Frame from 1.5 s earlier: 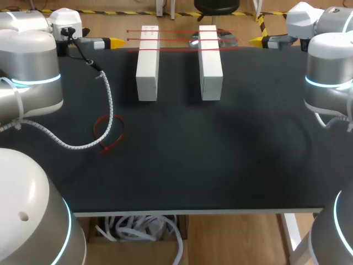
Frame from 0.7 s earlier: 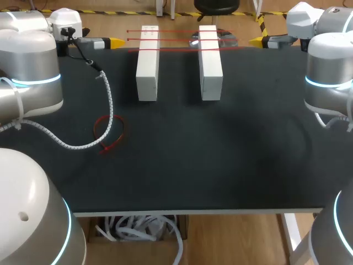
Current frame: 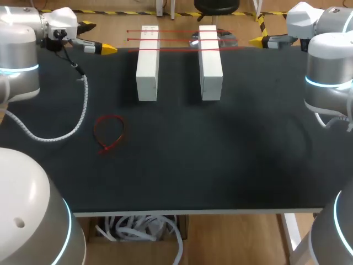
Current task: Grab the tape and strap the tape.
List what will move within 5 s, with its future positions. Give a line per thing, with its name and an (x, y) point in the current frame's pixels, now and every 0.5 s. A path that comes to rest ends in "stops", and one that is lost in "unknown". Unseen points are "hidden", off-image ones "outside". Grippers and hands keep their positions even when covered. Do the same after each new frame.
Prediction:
robot's left gripper: (105, 36) (121, 37) (125, 42) (126, 45) stops

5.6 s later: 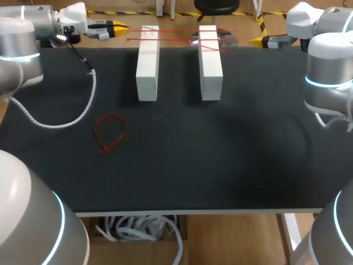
red zip tie: (180, 38) (179, 14) (185, 6) (219, 2) (220, 2) (213, 4) (212, 4) (212, 3) (210, 3) stops
robot's left gripper: (124, 28) (125, 3) outside outside outside outside outside stops
robot's right gripper: (268, 28) (268, 28) (268, 28) (268, 28) (268, 28) (268, 28) (268, 28) (268, 28) (268, 28) (270, 27) (267, 20)

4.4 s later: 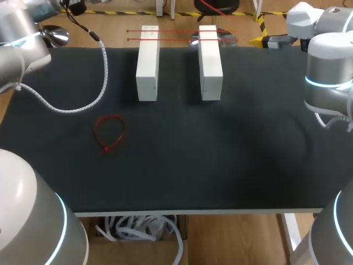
robot's right gripper: (268, 28) (268, 23) (269, 26) (264, 18) (261, 14) (263, 14) (265, 11) (257, 4) (253, 2) (251, 1) (246, 14)

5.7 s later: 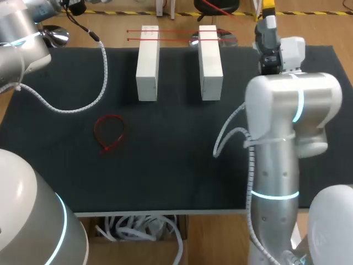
robot's right gripper: (261, 10) (260, 8) (250, 19) (251, 19) (245, 7) (251, 4) (244, 7) (243, 1) outside stops

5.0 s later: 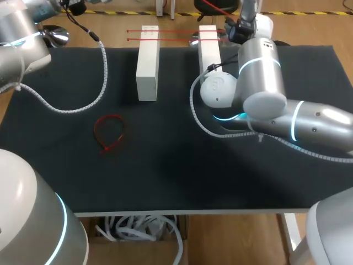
red zip tie: (210, 4) (210, 4) hidden hidden (219, 2) (216, 2) (216, 2) hidden hidden (225, 1) (219, 1)
robot's right gripper: outside outside outside outside (231, 2) outside outside outside outside (231, 1) (231, 4)

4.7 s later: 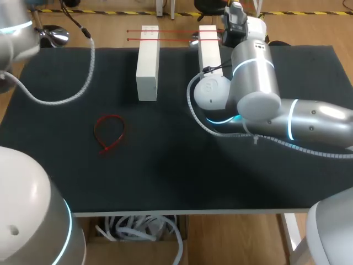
red zip tie: (225, 1) (215, 2) (211, 2) (198, 9) (193, 12) (189, 14) (187, 17) stops
robot's right gripper: (231, 2) (231, 5) (233, 9) (232, 9) (229, 11) (227, 11) (225, 13) (224, 14) (223, 16) (229, 14) (228, 7)

